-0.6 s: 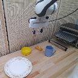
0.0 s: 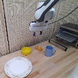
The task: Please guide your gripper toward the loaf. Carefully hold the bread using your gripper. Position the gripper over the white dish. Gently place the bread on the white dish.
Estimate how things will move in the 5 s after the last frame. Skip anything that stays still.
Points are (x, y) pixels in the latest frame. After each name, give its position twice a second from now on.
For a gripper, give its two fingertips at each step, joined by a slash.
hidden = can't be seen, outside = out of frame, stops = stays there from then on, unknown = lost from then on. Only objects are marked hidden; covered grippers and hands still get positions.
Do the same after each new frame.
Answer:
small golden bread loaf: (39, 48) (39, 48) (39, 48) (39, 48) (39, 48) (39, 48) (39, 48) (38, 40) (35, 36) (29, 39) (22, 47)
gripper: (41, 34)/(35, 35) (41, 38)/(36, 39) (42, 42)/(37, 43) (41, 45)/(37, 47) (42, 47)/(37, 49) (42, 48)/(37, 50) (41, 47)/(38, 48) (41, 40)/(37, 40) (37, 34)/(33, 35) (31, 38)/(27, 39) (24, 45)/(19, 47)

